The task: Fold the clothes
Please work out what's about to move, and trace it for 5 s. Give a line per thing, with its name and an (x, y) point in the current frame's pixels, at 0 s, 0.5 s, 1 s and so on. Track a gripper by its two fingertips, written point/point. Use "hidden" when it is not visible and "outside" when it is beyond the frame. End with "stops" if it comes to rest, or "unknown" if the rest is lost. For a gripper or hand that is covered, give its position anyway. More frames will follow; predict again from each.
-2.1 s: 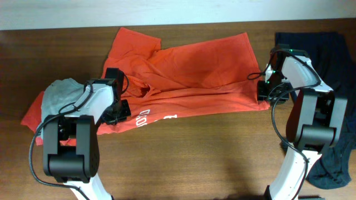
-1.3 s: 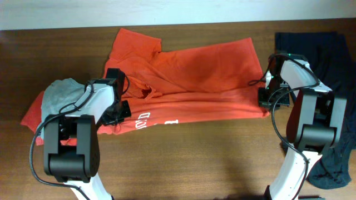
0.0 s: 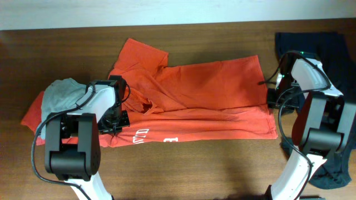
orange-red T-shirt with white lettering: (186, 101) (186, 101) (186, 100) (186, 100) (186, 100) (186, 100) (186, 100) (186, 100) (185, 103) (184, 107) (183, 109)
robot's left gripper: (114, 135)/(114, 135) (114, 135)/(114, 135) (114, 135)/(114, 135) (114, 135)/(114, 135) (114, 135)/(114, 135) (114, 135)/(114, 135) (114, 135)/(114, 135) (114, 135)/(114, 135) (113, 136)/(114, 135) (111, 146)/(111, 146) (100, 117)/(114, 114)
robot's right gripper: (269, 113)/(279, 115) (263, 109)/(272, 111) (265, 114)/(267, 114) (267, 103)/(267, 103) (262, 97)/(269, 98) (265, 106)/(270, 107) (264, 105)/(273, 106) (265, 110)/(271, 111) (260, 124)/(266, 126) (263, 137)/(270, 139) (271, 107)/(285, 111)

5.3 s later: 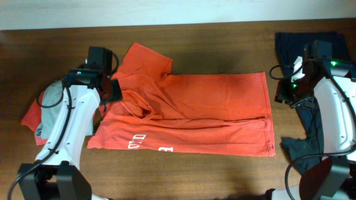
orange-red T-shirt with white lettering: (182, 111) (182, 111) (182, 111) (182, 111) (182, 111) (182, 111) (182, 111) (182, 111) (181, 112) (182, 118) (181, 122)
robot's left gripper: (98, 101)/(113, 97) (106, 66)/(120, 66) (114, 72)/(124, 74) (122, 79)/(122, 79) (128, 79)/(128, 79) (127, 79)/(127, 79) (127, 79)/(127, 79) (127, 79)/(127, 79) (117, 74)/(117, 74) (105, 86)/(105, 86) (105, 98)/(105, 98)
robot's right gripper: (276, 99)/(291, 103) (275, 100)/(291, 104) (275, 101)/(291, 104) (279, 86)/(290, 89) (258, 74)/(276, 77) (257, 72)/(270, 74) (257, 73)/(266, 75) (260, 79)/(261, 80) (269, 79)/(270, 79) (280, 91)/(280, 92) (282, 102)/(282, 103)

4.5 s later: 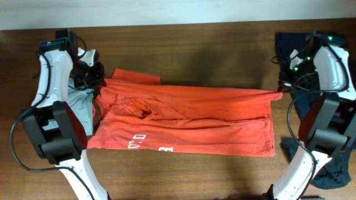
orange-red T-shirt with white lettering: (182, 118) (181, 122) (181, 127) (181, 128) (181, 129) stops
robot's left gripper: (105, 86)/(105, 86) (105, 98)/(105, 98) (102, 107)/(102, 107) (102, 116)/(102, 116) (102, 119)/(102, 119) (104, 132)/(104, 132) (96, 137)/(104, 135) (101, 108)/(113, 105) (102, 99)/(112, 96) (113, 103)/(118, 102) (115, 97)/(115, 97)
robot's right gripper: (280, 91)/(280, 92) (282, 102)/(282, 103) (281, 116)/(282, 116) (278, 127)/(279, 128) (278, 127)/(279, 128) (275, 132)/(278, 133) (273, 132)/(281, 134) stops

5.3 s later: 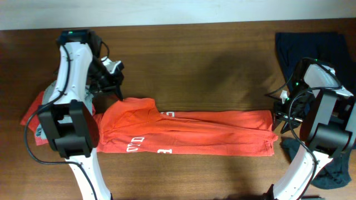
folded grey garment: (67, 108) (67, 108) (67, 108) (67, 108) (67, 108) (67, 108) (67, 108) (67, 108) (65, 109) (57, 111) (48, 111)
folded red garment: (57, 118) (57, 118) (57, 118) (57, 118) (57, 118) (57, 118) (57, 118) (57, 118) (56, 119) (47, 120) (37, 121)
robot's left gripper: (122, 100)/(122, 100) (126, 117)/(126, 117) (121, 127)/(121, 127) (119, 130)/(122, 130) (124, 126)/(125, 126) (119, 147)/(121, 147) (105, 146)/(115, 143) (99, 133)/(111, 130) (88, 110)/(99, 107) (73, 115)/(83, 111) (76, 114)/(86, 108)

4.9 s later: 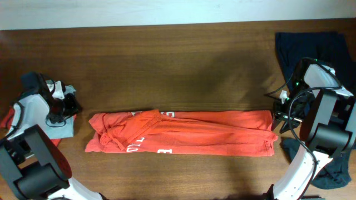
orange-red T-shirt with white lettering: (182, 133) (182, 133) (182, 133) (182, 133) (182, 133) (182, 133) (182, 133) (182, 133) (182, 133) (186, 133) (192, 131)
robot's left gripper: (72, 115)/(82, 109) (101, 111)/(110, 106) (96, 111)/(107, 108) (113, 112)/(125, 112) (115, 124)/(129, 123) stops
robot's right gripper: (272, 130)/(280, 133) (267, 117)/(275, 121) (287, 113)/(308, 129) (273, 132)/(299, 143) (275, 114)/(298, 125) (268, 118)/(288, 126) (264, 121)/(285, 124) (257, 125)/(276, 127) (258, 128)/(262, 128) (268, 125)/(268, 125) (264, 124)/(283, 126)

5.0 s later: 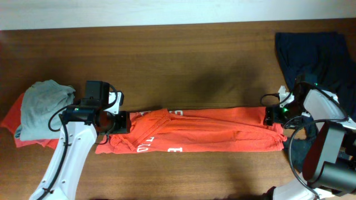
orange-red T-shirt with white lettering: (192, 131) (192, 131) (193, 131) (194, 129) (191, 128) (182, 129) (178, 129) stops
robot's right gripper: (264, 124)/(283, 126) (265, 123)/(280, 128) (267, 125)/(270, 127) (278, 110)/(278, 110) (247, 113)/(247, 113) (211, 111)/(211, 111) (202, 116)/(204, 115) (197, 121)/(205, 119) (212, 121)/(222, 119) (215, 130)/(217, 130) (194, 151)/(201, 145)

